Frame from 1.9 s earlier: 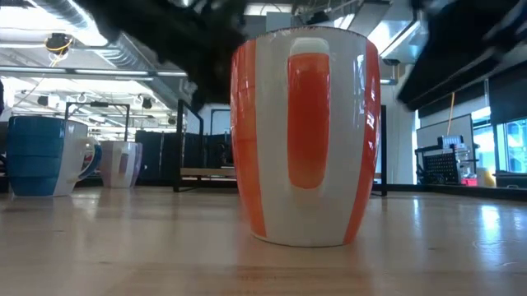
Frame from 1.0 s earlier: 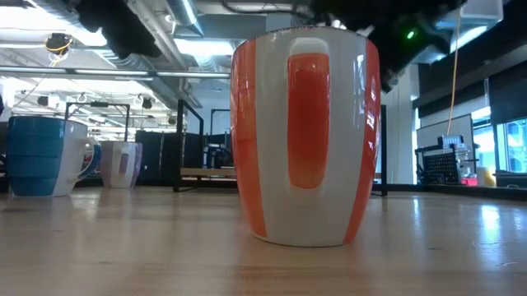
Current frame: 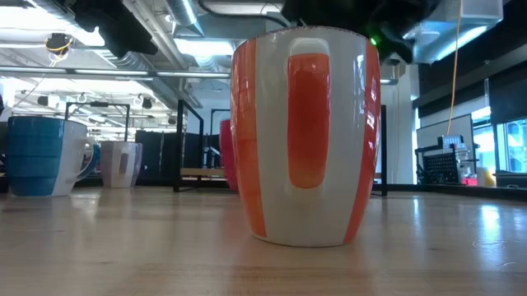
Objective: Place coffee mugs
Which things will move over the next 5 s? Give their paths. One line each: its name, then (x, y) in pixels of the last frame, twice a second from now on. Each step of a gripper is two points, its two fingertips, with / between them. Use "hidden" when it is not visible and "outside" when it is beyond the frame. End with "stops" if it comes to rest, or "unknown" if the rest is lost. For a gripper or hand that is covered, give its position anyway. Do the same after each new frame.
robot's right gripper: (260, 135)/(263, 136) (258, 83)/(261, 84) (278, 96)/(281, 97) (289, 114)/(292, 114) (284, 116)/(287, 117) (288, 127)/(291, 127) (291, 132)/(294, 132) (292, 134)/(295, 134) (291, 134)/(296, 134) (292, 136)/(303, 135) (285, 124)/(296, 123)

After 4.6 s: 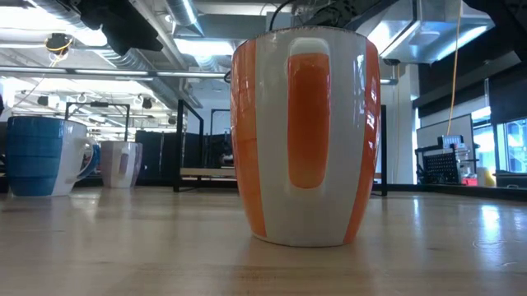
robot's left gripper: (161, 47)/(156, 37) (161, 47)/(156, 37) (161, 47)/(156, 37) (161, 47)/(157, 37) (161, 47)/(157, 37) (161, 47)/(157, 37) (159, 45)/(153, 33) (167, 19)/outside outside outside outside
robot's right gripper: (291, 136)/(303, 135) (285, 120)/(296, 118) (269, 109)/(279, 108) (277, 129)/(286, 127) (286, 130)/(294, 126) (268, 107)/(276, 105) (215, 49)/(225, 53) outside outside outside outside

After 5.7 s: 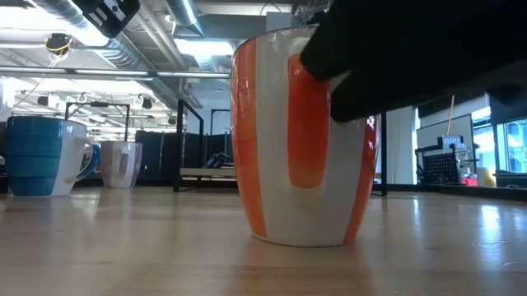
orange and white mug: (306, 136) (306, 146) (302, 148) (297, 149) (293, 144) (288, 119) (292, 109) (296, 127) (300, 141) (303, 146) (306, 146)
robot's right gripper: (289, 37)/(316, 82) (360, 105)/(375, 115) (345, 69)/(365, 89) (315, 98)/(338, 112) (325, 114)/(331, 117) (296, 83)/(301, 85) (294, 90)/(298, 91) (296, 110)/(300, 110) (294, 130)/(297, 130) (293, 133)/(303, 133) (283, 115)/(300, 115)

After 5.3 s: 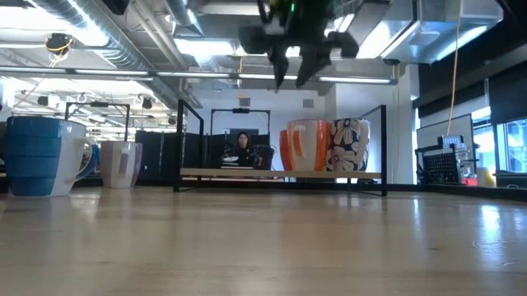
robot's left gripper: outside outside (157, 3)/outside stops
robot's right gripper: (277, 77)/(295, 77) outside/(328, 9) outside outside outside outside outside outside outside outside (394, 96)/(393, 96)

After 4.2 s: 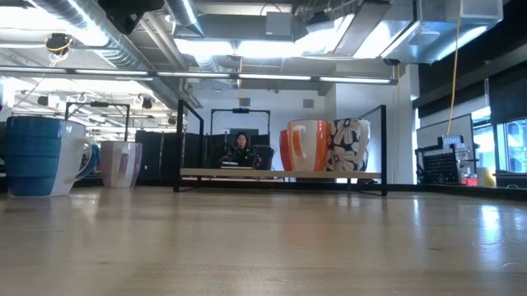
lavender faceted mug: hidden (487, 132) (362, 148) (318, 154) (322, 156) (326, 157) (327, 157) (317, 157) (303, 158) stops
robot's left gripper: (160, 3)/outside (160, 2)/outside (159, 2)/outside (159, 1)/outside (160, 1)/outside (160, 2)/outside (160, 2)/outside (160, 2)/outside (160, 2)/outside (191, 32)/(183, 0) (275, 73)/(296, 50)
robot's right gripper: outside outside (338, 107)/(338, 107) (312, 116)/(312, 116) (313, 115)/(314, 118) (338, 17)/(345, 41) (368, 36)/(389, 50) (332, 121)/(360, 128) (288, 108)/(311, 113) (421, 8)/(424, 15) outside

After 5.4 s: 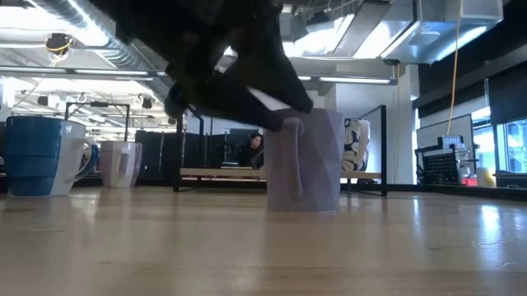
lavender faceted mug: (304, 159) (308, 160) (309, 149) (271, 39) (261, 79) (258, 113) (261, 131) (262, 140) (262, 147) stops
robot's left gripper: (277, 123)/(304, 106) (281, 152)/(304, 144) (293, 127)/(298, 124) (260, 25)/(264, 22) (254, 69)/(257, 68) (258, 107)/(261, 106) (262, 125)/(265, 125) (261, 132)/(264, 131) (262, 142)/(265, 142) (264, 141)/(267, 140) (263, 140)/(271, 139)

